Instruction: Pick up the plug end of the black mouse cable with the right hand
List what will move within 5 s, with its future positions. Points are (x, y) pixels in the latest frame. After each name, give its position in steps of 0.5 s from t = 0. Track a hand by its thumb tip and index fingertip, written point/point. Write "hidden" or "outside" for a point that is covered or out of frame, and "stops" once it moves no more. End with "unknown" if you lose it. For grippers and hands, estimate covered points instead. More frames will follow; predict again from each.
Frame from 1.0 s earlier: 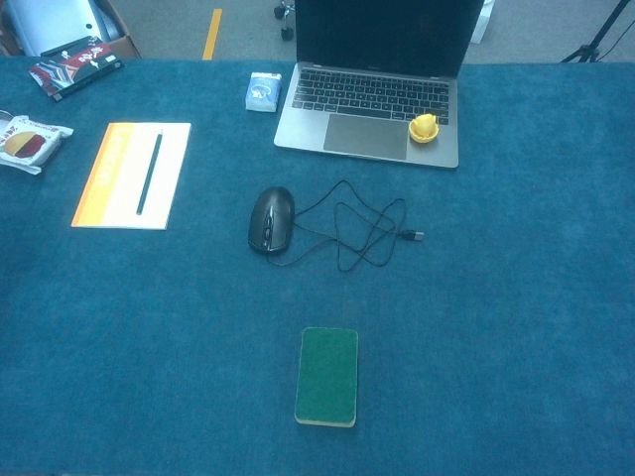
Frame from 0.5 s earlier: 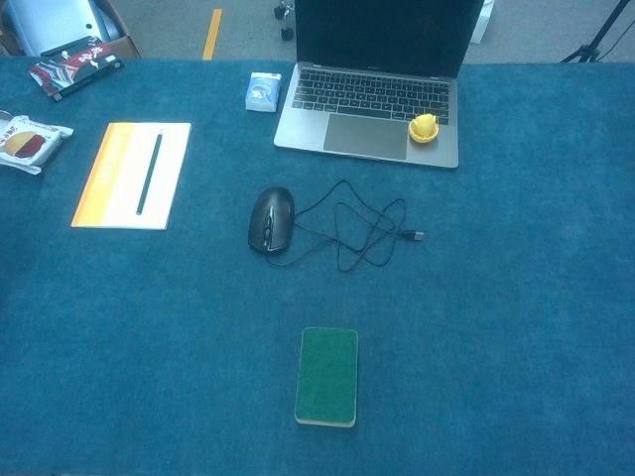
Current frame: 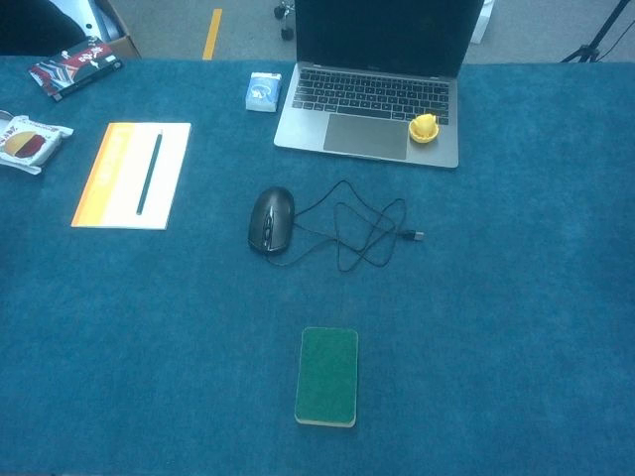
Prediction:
black mouse cable USB plug: (411, 235) (411, 235) (411, 235) (411, 235) (411, 235) (411, 235) (411, 235) (411, 235) (411, 235) (411, 229) (403, 207)
right robot hand: outside (573, 184)/(565, 129) (505, 192)/(494, 150) (467, 210)/(457, 176) (443, 231)/(433, 201) (424, 237)/(415, 211) (414, 240)/(407, 218) (412, 243)/(406, 224) (408, 243)/(405, 226) (407, 236)/(408, 225) (399, 213)/(401, 202)

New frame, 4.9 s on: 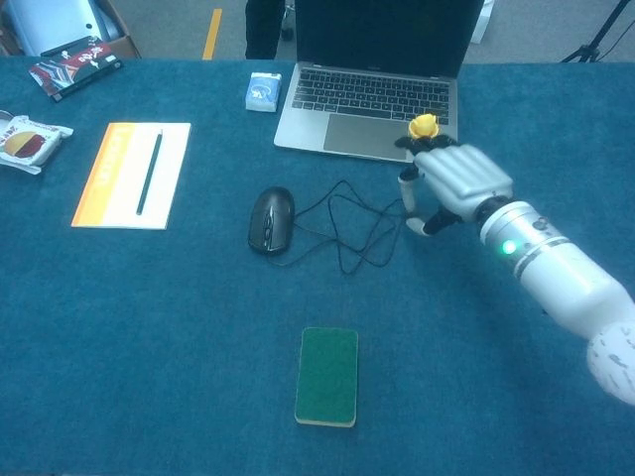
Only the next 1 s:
black mouse cable USB plug: (413, 215) (366, 173) (357, 157)
right robot hand: (409, 221)/(411, 210) (361, 181)/(363, 168) (350, 167)/(353, 150)

